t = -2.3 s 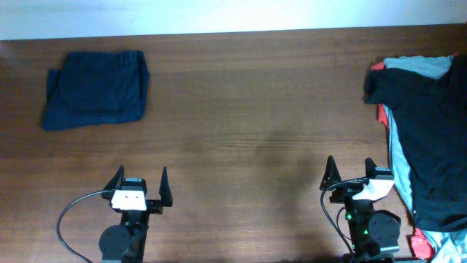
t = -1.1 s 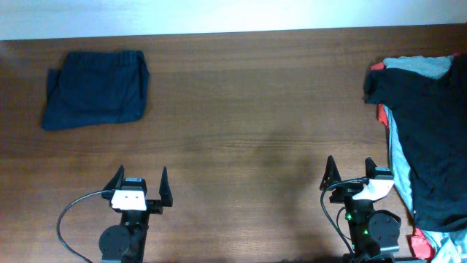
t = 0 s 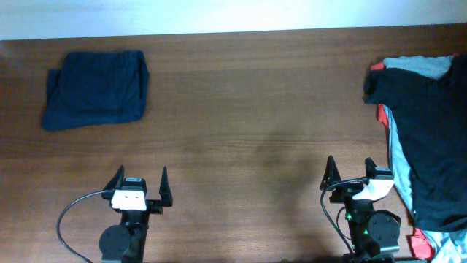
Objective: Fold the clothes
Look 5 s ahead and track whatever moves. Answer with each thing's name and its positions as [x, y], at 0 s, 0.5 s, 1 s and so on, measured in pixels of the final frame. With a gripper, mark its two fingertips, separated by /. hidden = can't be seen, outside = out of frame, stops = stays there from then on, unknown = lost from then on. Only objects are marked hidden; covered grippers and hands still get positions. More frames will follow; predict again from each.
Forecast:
robot's right gripper: [330, 157]/[366, 159] [330, 157]/[366, 159] [330, 157]/[366, 159] [330, 157]/[366, 159] [330, 157]/[366, 159] [330, 157]/[366, 159] [330, 157]/[366, 159] [330, 157]/[366, 159] [331, 157]/[367, 158] [384, 134]/[433, 148] [377, 78]/[429, 83]

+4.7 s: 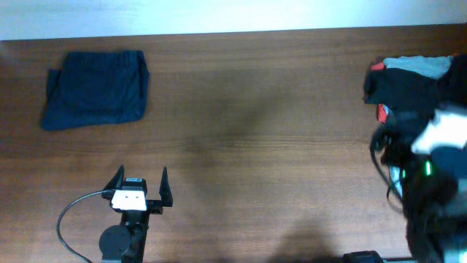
black t-shirt: [435, 139] [435, 139] [435, 139] [435, 139] [435, 139] [435, 139] [435, 139] [435, 139] [435, 138] [435, 132] [424, 128]
robot's right gripper: [386, 110]/[439, 121] [369, 66]/[417, 70] [377, 74]/[410, 79] [367, 77]/[389, 81] [365, 83]/[384, 88] [359, 79]/[377, 83] [355, 82]/[373, 86] [360, 80]/[373, 84] [366, 82]/[366, 82] [389, 53]/[389, 53] [385, 33]/[385, 33]

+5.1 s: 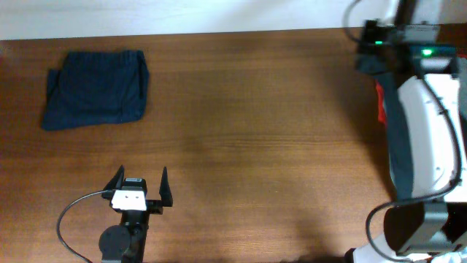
black t-shirt: [421, 128] [349, 134] [320, 132] [290, 129] [273, 128] stops
robot's right gripper: [364, 30]/[364, 30] [236, 51]/[236, 51] [170, 94]/[176, 90] [179, 90]/[200, 77] [259, 71]/[277, 66] [264, 75]/[281, 72] [255, 85]/[265, 82] [249, 91]/[257, 89] [255, 97]/[263, 95] [256, 99]/[270, 96] [265, 96]/[280, 93]

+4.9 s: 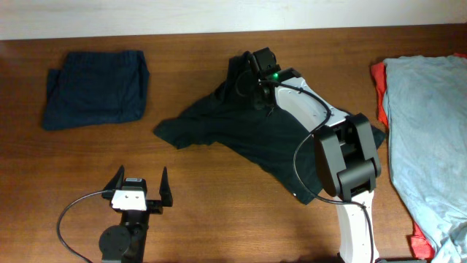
robot's right gripper: [263, 97]/[278, 94] [266, 99]/[278, 98] [265, 100]/[268, 100] [271, 86]/[272, 86] [295, 60]/[296, 60] [296, 51]/[308, 52] [269, 67]/[278, 64] [265, 76]/[276, 72] [262, 85]/[273, 81] [270, 77]/[271, 77] [275, 53]/[275, 53]

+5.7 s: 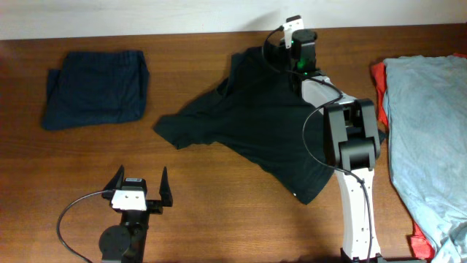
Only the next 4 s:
robot's right gripper: [286, 36]/[299, 32] [265, 34]/[281, 28] [289, 82]/[311, 78] [306, 124]/[307, 124] [307, 147]/[307, 147] [299, 172]/[299, 172] [299, 182]/[300, 182] [306, 201]/[306, 201] [306, 226]/[306, 226]

